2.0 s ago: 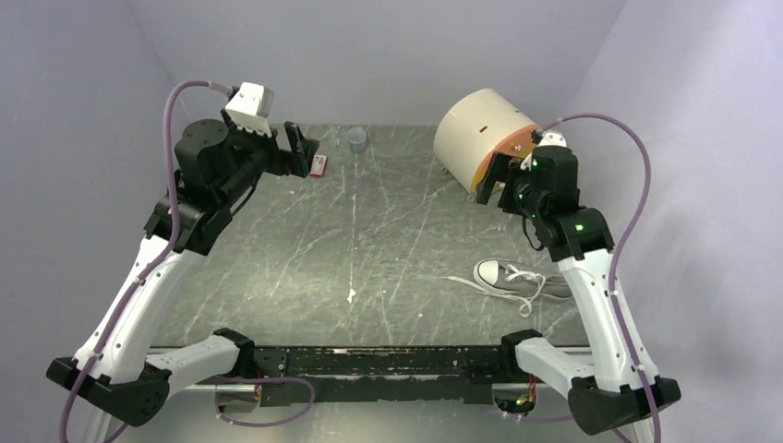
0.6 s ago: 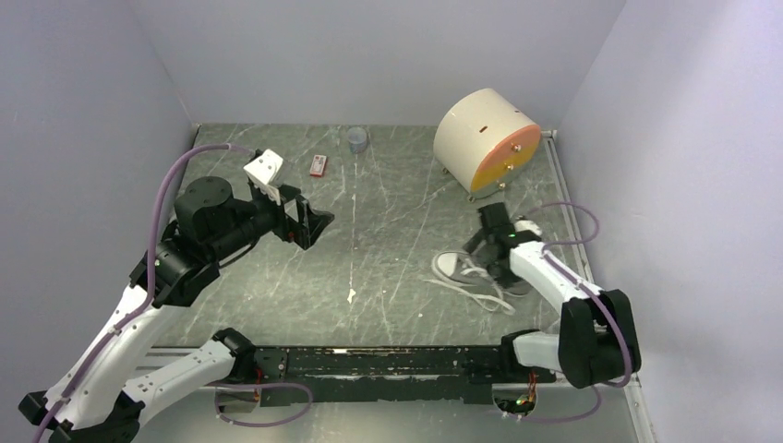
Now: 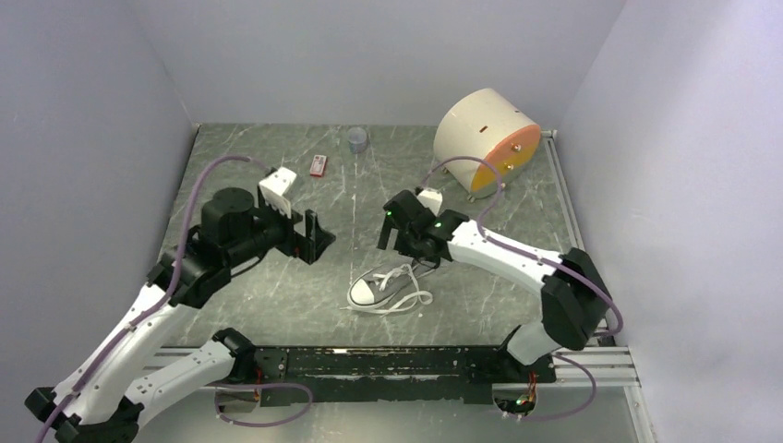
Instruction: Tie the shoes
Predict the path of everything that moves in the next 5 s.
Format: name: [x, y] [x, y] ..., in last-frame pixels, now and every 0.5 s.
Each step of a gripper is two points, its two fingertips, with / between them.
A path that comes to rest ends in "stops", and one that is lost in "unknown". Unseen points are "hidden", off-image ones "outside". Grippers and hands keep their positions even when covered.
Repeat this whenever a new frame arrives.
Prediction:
gray sneaker with white laces: [393, 279] [394, 279] [388, 278] [350, 276] [345, 274] [352, 272] [383, 260] stops
robot's left gripper: [305, 220]/[335, 237] [342, 307]/[360, 309] [364, 303]/[389, 308] [354, 247]/[382, 252] [323, 253]/[353, 261] [338, 275]/[360, 277] [376, 258]/[404, 260] [332, 225]/[361, 222] [320, 211]/[352, 210] [323, 187]/[355, 187] [329, 251]/[360, 247]
robot's right gripper: [385, 243]/[420, 252] [419, 233]/[449, 238] [407, 256]/[430, 258] [398, 293]/[420, 292] [383, 292]/[406, 287] [389, 298]/[412, 295] [400, 260]/[425, 259] [380, 272]/[406, 271] [393, 279]/[417, 275] [386, 277]/[414, 266] [383, 280]/[409, 270]

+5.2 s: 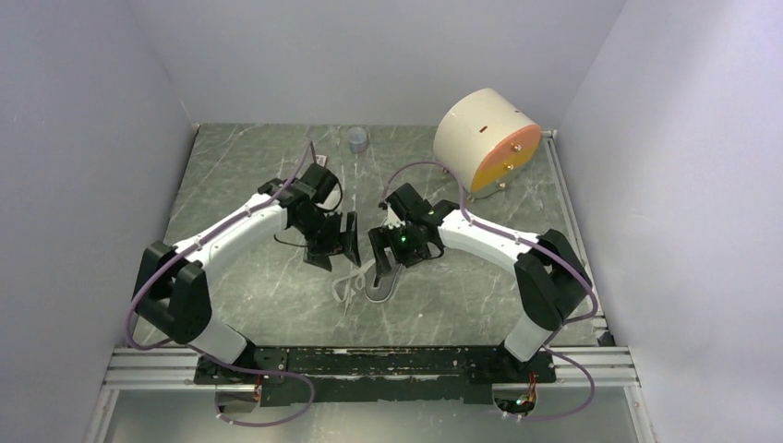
robot's left gripper: [333, 269]/[360, 264] [340, 282]/[363, 274] [340, 281]/[370, 277] [369, 279]/[390, 277] [371, 283]/[372, 283] [353, 253]/[354, 253] [372, 244]/[372, 244] [367, 239]/[368, 239] [367, 240]/[367, 240] [364, 241]/[364, 241] [359, 250]/[359, 250]
robot's right gripper: [378, 274]/[405, 266] [386, 282]/[407, 276] [403, 276]/[405, 276] [402, 276]/[402, 276] [403, 268]/[403, 268] [402, 266]/[403, 266] [401, 264]/[408, 263] [387, 286]/[411, 278] [380, 306]/[399, 303] [388, 303]/[390, 302] [408, 282]/[408, 282]

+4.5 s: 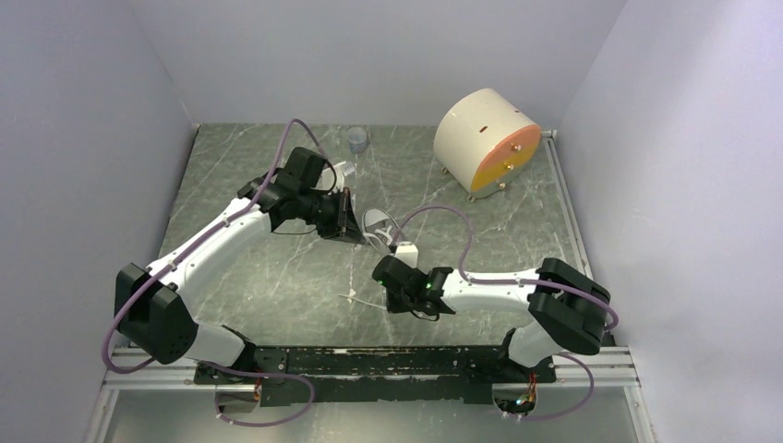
robot's left gripper: [364, 241]/[364, 241] [359, 250]/[359, 250] [354, 262]/[355, 262] [352, 266]/[352, 266] [354, 265]/[354, 265] [353, 267]/[353, 267] [353, 266]/[353, 266] [351, 267]/[351, 267] [323, 282]/[353, 278] [363, 265]/[379, 275] [378, 266]/[387, 273]
robot's right gripper: [388, 303]/[390, 302] [408, 281]/[408, 281] [404, 248]/[404, 248] [423, 282]/[423, 282] [423, 288]/[447, 285] [415, 301]/[433, 301] [420, 299]/[434, 298] [434, 289]/[435, 289] [409, 254]/[409, 254] [415, 245]/[416, 245] [419, 242]/[419, 242]

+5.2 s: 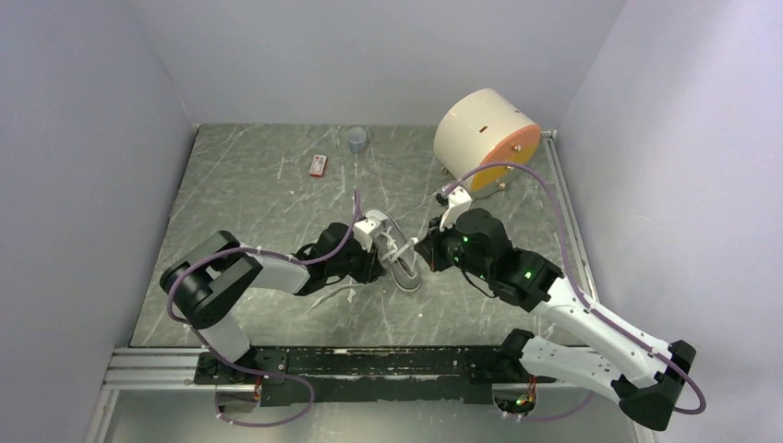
robot's left gripper: [382, 268]/[386, 271] [391, 248]/[391, 248] [393, 250]/[393, 251] [398, 251]/[398, 252] [395, 248]/[397, 252] [396, 250]/[399, 255] [394, 254]/[398, 259] [396, 253]/[397, 254] [391, 250]/[391, 250] stops
robot's right gripper: [417, 244]/[417, 244] [408, 248]/[408, 248] [415, 229]/[415, 229] [411, 227]/[411, 227] [407, 223]/[408, 223] [407, 220]/[407, 220] [402, 218]/[402, 218] [396, 218]/[396, 218] [392, 223]/[393, 223] [387, 224]/[387, 224] [391, 242]/[392, 242]

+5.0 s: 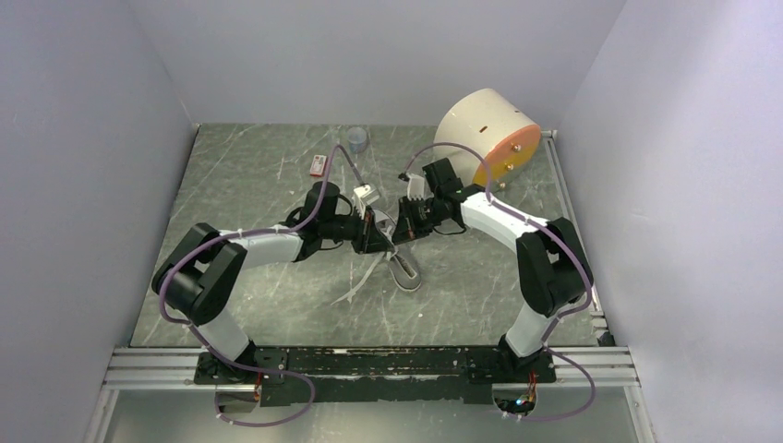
robot's left gripper: [392, 247]/[393, 248] [394, 247]/[394, 248] [396, 247]/[396, 247] [396, 246]/[397, 247] [395, 248]/[396, 248] [394, 248]/[394, 248] [374, 235]/[387, 245] [352, 264]/[372, 277] [363, 278]/[364, 279] [329, 280]/[329, 280] [340, 255]/[340, 255]
robot's right gripper: [391, 243]/[391, 243] [394, 248]/[395, 248] [401, 245]/[414, 244] [389, 261]/[400, 261] [390, 257]/[399, 257] [401, 257]/[401, 257] [418, 257]/[418, 257] [426, 250]/[426, 250] [428, 244]/[428, 244] [468, 211]/[468, 211] [446, 213]/[446, 213]

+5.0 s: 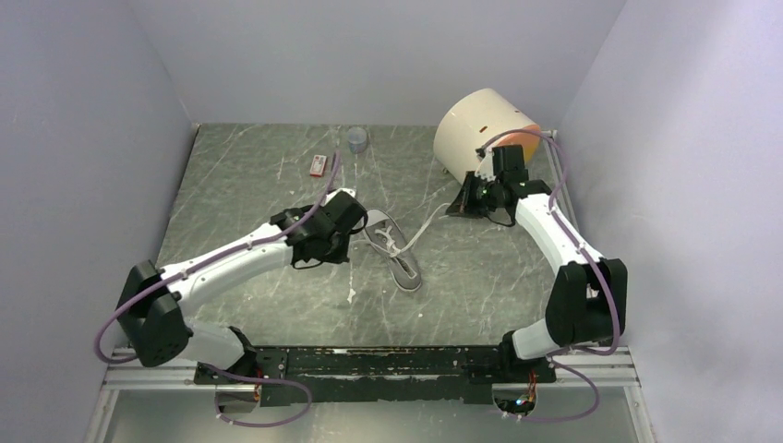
robot's left gripper: [339, 255]/[340, 255] [345, 248]/[345, 248] [340, 226]/[340, 226] [331, 242]/[331, 242] [311, 263]/[311, 263] [313, 285]/[313, 285] [313, 283]/[313, 283] [307, 255]/[339, 254] [345, 253]/[360, 263] [360, 249]/[374, 263] [372, 247]/[374, 248]
robot's right gripper: [447, 212]/[447, 212] [407, 192]/[407, 192] [392, 184]/[392, 184] [407, 173]/[408, 173] [444, 187]/[444, 187] [477, 202]/[477, 202] [479, 218]/[479, 218] [435, 251]/[436, 251] [414, 283]/[414, 283] [421, 277]/[422, 277] [432, 274]/[432, 274]

